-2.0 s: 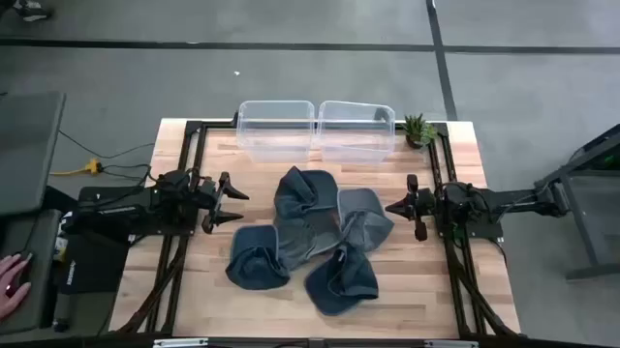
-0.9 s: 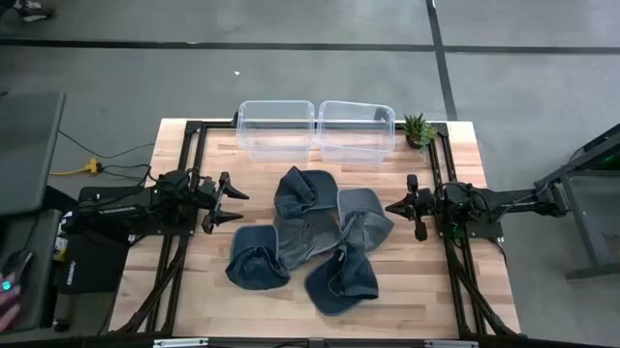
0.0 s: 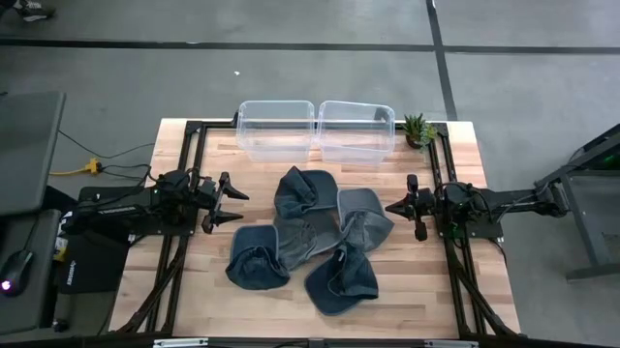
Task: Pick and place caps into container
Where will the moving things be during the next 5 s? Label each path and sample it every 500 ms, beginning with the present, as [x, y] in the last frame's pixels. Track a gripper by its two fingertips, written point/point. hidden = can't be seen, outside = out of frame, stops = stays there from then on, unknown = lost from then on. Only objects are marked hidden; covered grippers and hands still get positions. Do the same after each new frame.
robot's left gripper: [249, 201]/[243, 218] [249, 201]/[243, 218] [249, 201]/[244, 218] [249, 201]/[243, 218] [249, 201]/[243, 218] [249, 200]/[244, 217] [249, 200]/[243, 217] [248, 194]/[242, 206] [246, 185]/[249, 195] [229, 195]/[237, 200] [227, 223]/[236, 225]

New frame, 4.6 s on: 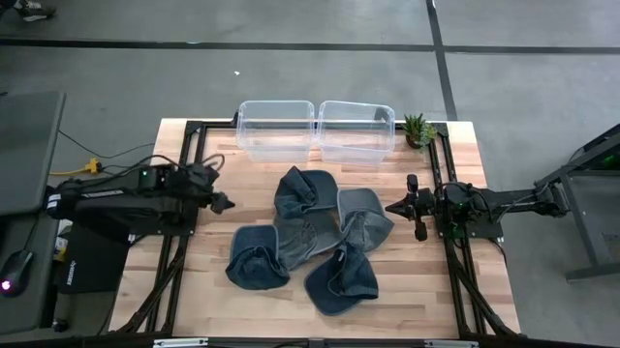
dark blue cap: [257, 258] [257, 258] [257, 259] [259, 261] [261, 263] [262, 263] [261, 263] [261, 264] [261, 256] [261, 234] [262, 211]
robot's left gripper: [226, 202]/[234, 206] [226, 227]/[235, 228] [232, 245]/[243, 246] [237, 256]/[249, 257] [232, 268]/[243, 270] [236, 269]/[247, 270] [233, 268]/[244, 269] [239, 269]/[240, 269] [245, 267]/[245, 267] [246, 259]/[247, 259] [243, 220]/[243, 220]

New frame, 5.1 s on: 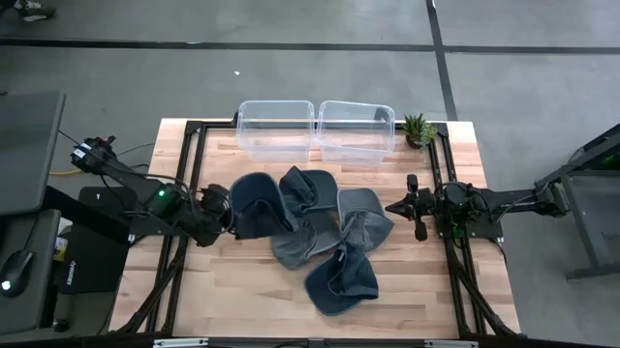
dark blue cap: [262, 207] [263, 198] [264, 190] [281, 175] [305, 158] [320, 153] [321, 153] [320, 152] [319, 150] [319, 146] [320, 144]
robot's left gripper: [244, 217]/[244, 217] [246, 206]/[246, 206] [249, 201]/[249, 201] [267, 183]/[268, 183] [293, 163]/[294, 163] [306, 159]/[307, 159] stops
robot's right gripper: [385, 209]/[385, 209] [385, 209]/[385, 209] [385, 207]/[385, 207] [387, 195]/[387, 195] [386, 188]/[386, 188] [379, 187]/[381, 180] [370, 187]/[376, 167] [335, 176]/[342, 155] [320, 163]/[328, 141] [323, 144]/[332, 127] [325, 142]/[328, 135]

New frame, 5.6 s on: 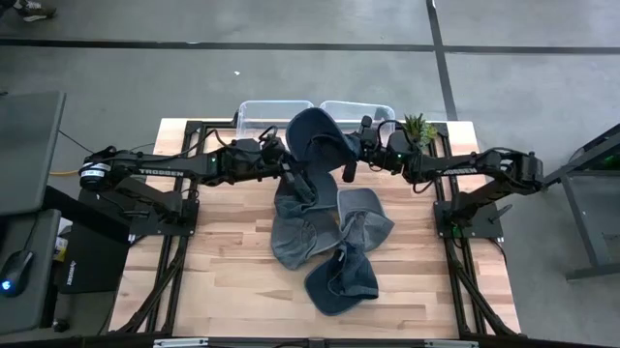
dark blue cap: [320, 140] [324, 141] [309, 127] [285, 109] [275, 116] [274, 118] [276, 122] [278, 125] stops
robot's left gripper: [307, 157]/[310, 162] [278, 131]/[289, 143] [251, 121]/[265, 132] [223, 121]/[239, 130] [213, 131]/[228, 139] [218, 139]/[232, 148] [221, 146]/[234, 155] [221, 146]/[234, 155] [221, 147]/[234, 156] [219, 152]/[231, 162] [231, 168]/[242, 178]
robot's right gripper: [327, 137]/[327, 137] [324, 134]/[324, 133] [324, 108]/[324, 108] [283, 98]/[283, 98] [278, 105]/[278, 105] [273, 108]/[273, 108] [274, 112]/[274, 112] [275, 118]/[280, 110] [286, 94]/[293, 85] [304, 120]/[307, 109] [327, 190]/[324, 175]

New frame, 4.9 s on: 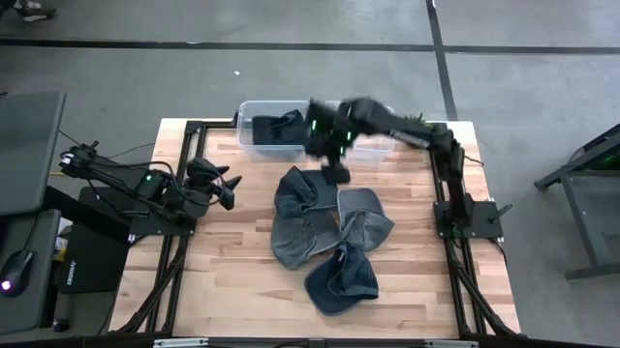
dark blue cap: [342, 280] [342, 280] [342, 280] [342, 280] [342, 280] [342, 280] [341, 280] [339, 280] [337, 280] [333, 281] [328, 281]
robot's left gripper: [230, 167]/[241, 176] [233, 177]/[243, 188] [235, 192]/[243, 204] [241, 202]/[249, 214] [254, 215]/[261, 228] [267, 232]/[274, 245] [276, 246]/[283, 259] [286, 260]/[292, 272] [286, 264]/[292, 275] [286, 264]/[292, 275] [286, 258]/[291, 271]
robot's right gripper: [321, 175]/[319, 161] [335, 233]/[334, 217] [363, 251]/[370, 241] [374, 263]/[382, 258] [377, 265]/[385, 258] [366, 271]/[373, 262] [361, 270]/[367, 261] [351, 275]/[356, 266] [348, 276]/[352, 267] [350, 273]/[350, 273] [340, 281]/[340, 281]

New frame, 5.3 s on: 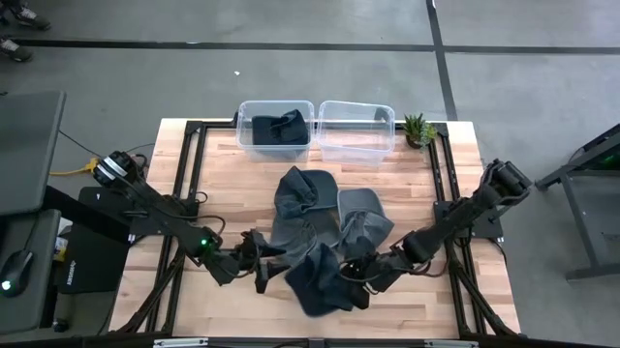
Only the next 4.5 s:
dark blue cap: [325, 281] [327, 248] [330, 215] [332, 198] [337, 189] [337, 184] [339, 179] [347, 176] [354, 174] [352, 170]
robot's left gripper: [286, 252]/[290, 266] [286, 234]/[291, 249] [295, 220]/[300, 237] [297, 200]/[304, 217] [311, 183]/[316, 200] [318, 177]/[321, 195] [326, 172]/[328, 190] [330, 167]/[331, 184] [343, 172]/[339, 190] [347, 170]/[342, 189]
robot's right gripper: [335, 276]/[335, 276] [341, 240]/[341, 240] [343, 202]/[343, 202] [345, 186]/[345, 186] [353, 178]/[353, 178] [356, 173]/[356, 173] [349, 169]/[349, 169] [368, 160]/[368, 160] [369, 160]/[369, 160] [366, 154]/[366, 154]

